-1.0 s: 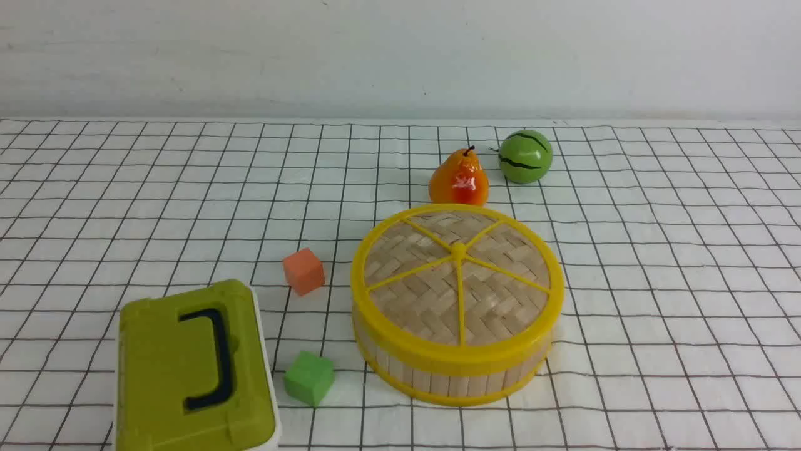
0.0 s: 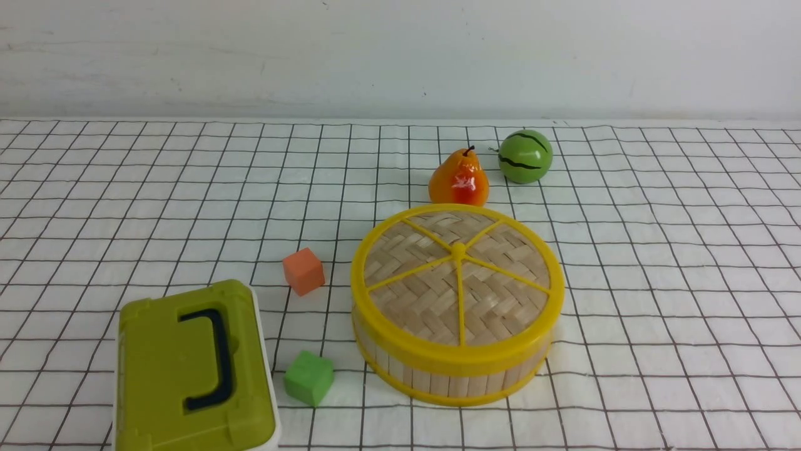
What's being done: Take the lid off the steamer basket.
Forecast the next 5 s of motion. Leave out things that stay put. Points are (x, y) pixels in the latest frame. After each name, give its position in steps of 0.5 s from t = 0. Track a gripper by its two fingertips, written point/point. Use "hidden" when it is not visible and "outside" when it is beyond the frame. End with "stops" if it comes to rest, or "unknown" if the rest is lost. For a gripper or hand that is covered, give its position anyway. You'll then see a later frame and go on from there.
yellow-rimmed woven steamer lid: (458, 283) (458, 283) (458, 283) (458, 283) (458, 283) (458, 283) (458, 283) (474, 257) (573, 175) (710, 277) (682, 313)
robot's right gripper: outside outside outside outside (713, 243)/(713, 243) (515, 229)/(530, 217) (449, 253)/(473, 235) (453, 244)/(462, 238) (597, 104)/(608, 99) (709, 238)/(721, 236) (675, 287)/(689, 284)

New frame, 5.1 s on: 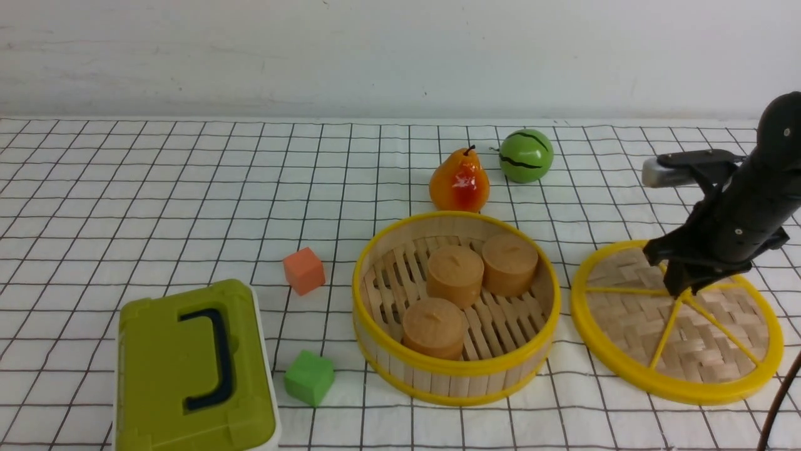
robot's right gripper: (671, 286)/(689, 283) (701, 186)/(714, 185) outside outside outside outside outside stops

